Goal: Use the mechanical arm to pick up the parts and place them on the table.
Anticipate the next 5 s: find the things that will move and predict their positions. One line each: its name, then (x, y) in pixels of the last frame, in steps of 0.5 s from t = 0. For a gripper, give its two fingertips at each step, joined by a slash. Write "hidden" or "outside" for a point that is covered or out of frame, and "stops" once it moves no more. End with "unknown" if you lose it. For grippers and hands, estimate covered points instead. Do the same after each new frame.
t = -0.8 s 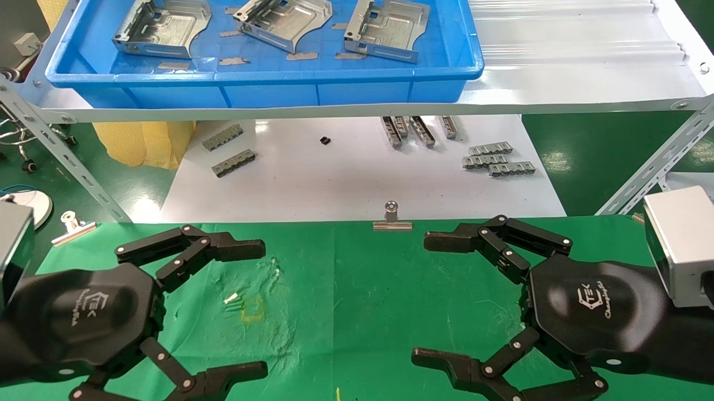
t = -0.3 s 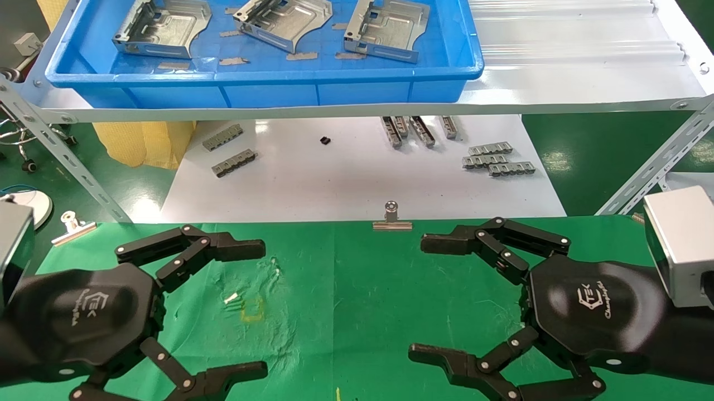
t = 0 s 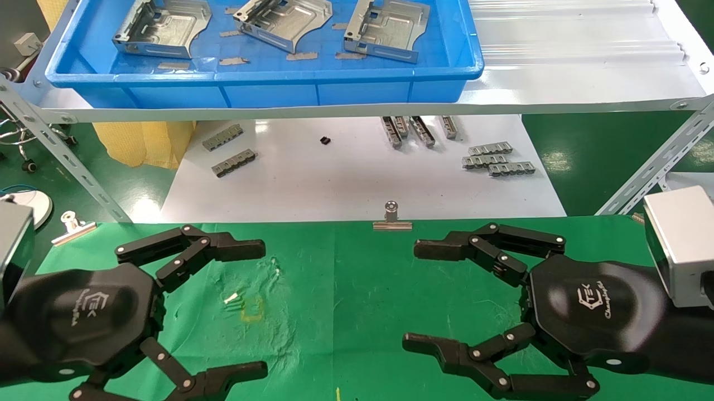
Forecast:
stamped silver metal bracket: (283, 19) (283, 19) (283, 19) (283, 19) (283, 19) (283, 19) (283, 19) (287, 20) (298, 9) (300, 25) (268, 150)
robot's left gripper: (268, 347)/(264, 250) (270, 340)/(265, 244) (291, 191)/(274, 121) (317, 4)/outside outside (290, 6)/outside (279, 7)/outside (272, 1)/outside outside outside (260, 39)/(257, 29)
robot's right gripper: (453, 331)/(453, 256) (443, 309)/(444, 272) (440, 295)/(441, 284) (440, 291)/(440, 287) (440, 291)/(440, 287) (440, 291)/(440, 287) (440, 291)/(440, 287) (440, 291)/(440, 287) (440, 296)/(441, 283) (444, 314)/(445, 268) (453, 332)/(454, 256)

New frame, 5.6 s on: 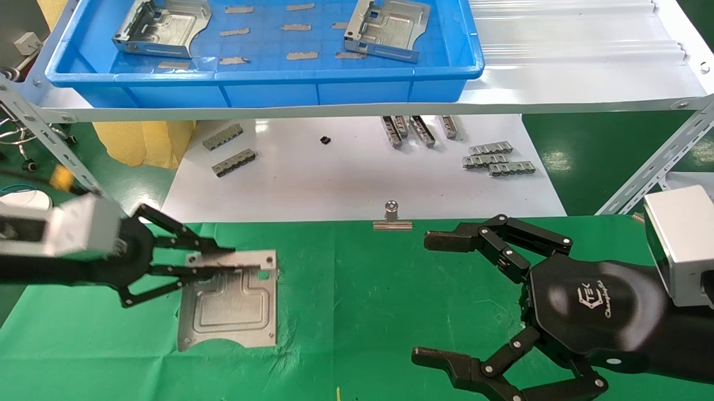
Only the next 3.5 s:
stamped silver metal bracket: (229, 300) (237, 304) (245, 309) stops
robot's left gripper: (241, 248)/(241, 239) (250, 273)/(250, 265) (251, 271)/(251, 261) (264, 248)/(261, 224) (266, 249)/(257, 205) (271, 255)/(260, 200) (273, 262)/(260, 201) (270, 288)/(260, 214)

